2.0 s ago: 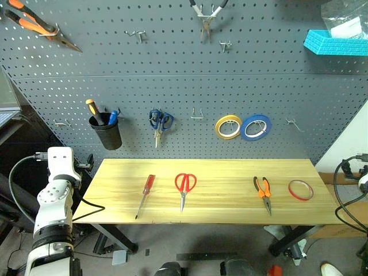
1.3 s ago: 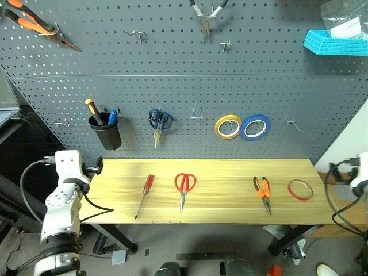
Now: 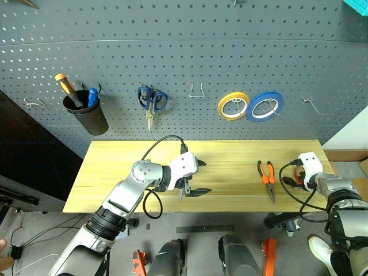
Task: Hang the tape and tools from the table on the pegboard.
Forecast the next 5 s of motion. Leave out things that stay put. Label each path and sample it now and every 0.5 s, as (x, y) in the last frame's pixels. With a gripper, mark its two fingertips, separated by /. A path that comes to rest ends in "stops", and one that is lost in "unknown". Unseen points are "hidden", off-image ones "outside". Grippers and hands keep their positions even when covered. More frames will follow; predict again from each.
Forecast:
red tape roll: (305, 174) (301, 175) (305, 158) (315, 107) (309, 106) (302, 107) (300, 107) (298, 107) (297, 106) (291, 104) (294, 106)
orange and black pliers: (268, 179) (267, 179) (266, 178) (266, 177) (267, 177) (266, 177) (265, 177) (264, 176) (262, 174) (227, 135) (184, 55)
left gripper: (207, 164)/(212, 190) (211, 163)/(217, 189) (218, 153)/(227, 179) (226, 143)/(236, 170) (227, 140)/(237, 166) (199, 145)/(207, 168) (197, 149)/(205, 172) (196, 150)/(204, 173) (193, 150)/(202, 172) (154, 141)/(171, 156) (144, 131)/(165, 144)
right gripper: (283, 179)/(306, 174) (288, 183)/(298, 179) (299, 167)/(304, 165) (305, 118)/(311, 117) (300, 110)/(306, 108) (258, 162)/(280, 160) (256, 175)/(275, 173) (257, 175)/(270, 173) (258, 175)/(267, 173) (223, 137)/(231, 135) (182, 62)/(190, 60)

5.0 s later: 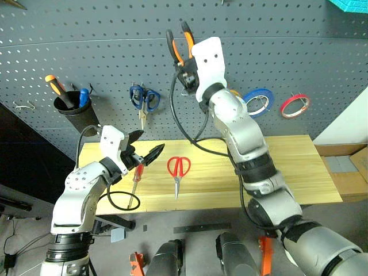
orange and black pliers: (184, 55) (186, 55) (185, 53) (182, 55) (181, 68) (182, 75) (184, 82) stops
red-handled scissors: (178, 174) (178, 174) (175, 174) (175, 174) (175, 174) (175, 174) (175, 174) (176, 174) (175, 174) (175, 174) (160, 145)
left gripper: (144, 131)/(165, 144) (151, 123)/(172, 138) (153, 121)/(174, 135) (154, 119)/(175, 134) (155, 118)/(175, 132) (157, 136)/(177, 148) (159, 154)/(178, 164) (164, 179)/(178, 182) (170, 179)/(179, 178) (170, 179)/(175, 179) (155, 150)/(159, 151)
right gripper: (182, 62)/(190, 60) (183, 60)/(191, 58) (182, 58)/(190, 56) (179, 61)/(188, 58) (177, 71)/(186, 68) (179, 110)/(193, 102) (180, 150)/(201, 135) (183, 164)/(203, 150) (187, 166)/(206, 151) (198, 165)/(216, 147) (200, 168)/(213, 144)

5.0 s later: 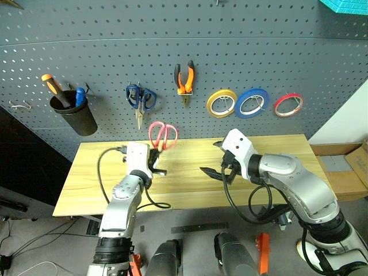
red-handled scissors: (160, 145) (140, 113) (136, 105) (135, 107) (137, 107) (133, 107) (132, 107) (139, 106) (140, 105) (137, 105) (140, 110)
red-handled screwdriver: hidden (133, 181) hidden hidden (132, 181) (129, 182) (124, 179) (96, 129) (69, 90) (67, 95) (84, 103)
left gripper: (155, 150)/(159, 151) (134, 121)/(138, 122) (124, 123)/(140, 124) (115, 143)/(145, 143) (112, 166)/(134, 167) (122, 177)/(136, 177) (121, 175)/(127, 175) (95, 128)/(100, 128) (61, 83)/(72, 82) (46, 72)/(66, 69) (71, 87)/(109, 86)
right gripper: (200, 168)/(213, 144) (196, 163)/(209, 136) (194, 158)/(206, 131) (190, 157)/(203, 132) (174, 160)/(189, 144) (158, 169)/(174, 151) (160, 167)/(175, 148) (154, 158)/(166, 126) (152, 148)/(165, 115) (153, 141)/(167, 108) (183, 123)/(203, 97)

